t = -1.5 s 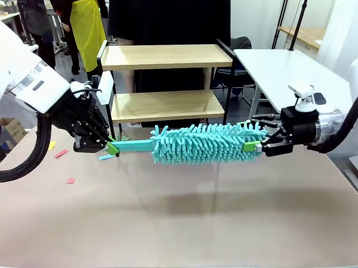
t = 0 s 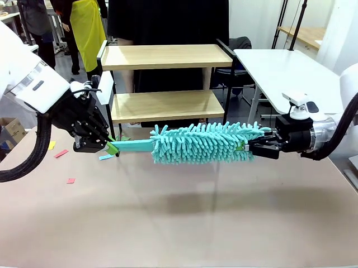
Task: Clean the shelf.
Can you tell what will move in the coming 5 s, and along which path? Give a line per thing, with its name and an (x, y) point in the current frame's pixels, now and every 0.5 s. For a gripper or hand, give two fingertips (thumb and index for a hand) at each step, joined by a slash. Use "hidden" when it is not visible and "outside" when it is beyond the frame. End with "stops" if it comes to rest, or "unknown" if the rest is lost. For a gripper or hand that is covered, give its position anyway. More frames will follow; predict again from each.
turquoise microfiber duster: (186, 145) (186, 146) (186, 148) (186, 148) (189, 134) (212, 75) (264, 50) (316, 25) (312, 52) (308, 78) (308, 83)
robot's left gripper: (116, 152)/(117, 148) (113, 156)/(117, 143) (99, 155)/(103, 140) (58, 139)/(61, 124) (48, 133)/(49, 119) (51, 135)/(52, 121) stops
robot's right gripper: (230, 144)/(232, 147) (232, 147)/(233, 150) (232, 147)/(233, 150) (232, 147)/(233, 150) (232, 141)/(233, 144) (257, 69)/(257, 71) (322, 26)/(319, 26) (354, 41)/(350, 40) (344, 66)/(339, 66) (325, 92)/(321, 91) (325, 92)/(321, 92)

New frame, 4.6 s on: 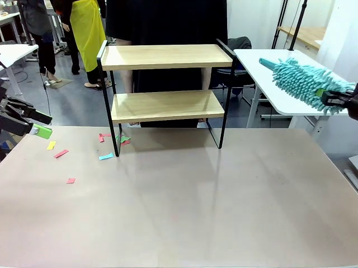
turquoise microfiber duster: (308, 83) (308, 83) (308, 83) (307, 83) (308, 83) (307, 83) (307, 81) (307, 79) (307, 75) hidden hidden
hand on the right: outside outside (252, 100)/(245, 114) (270, 73)/(263, 86) (278, 62)/(270, 75) (277, 62)/(270, 75) (278, 61)/(270, 74) (278, 59)/(271, 72) (279, 56)/(272, 70) outside outside
robot's right gripper: (324, 93)/(320, 92) (325, 92)/(321, 92) (325, 92)/(321, 92) (325, 92)/(321, 92) (326, 92)/(320, 92) (331, 91)/(318, 90) outside/(349, 54) outside outside stops

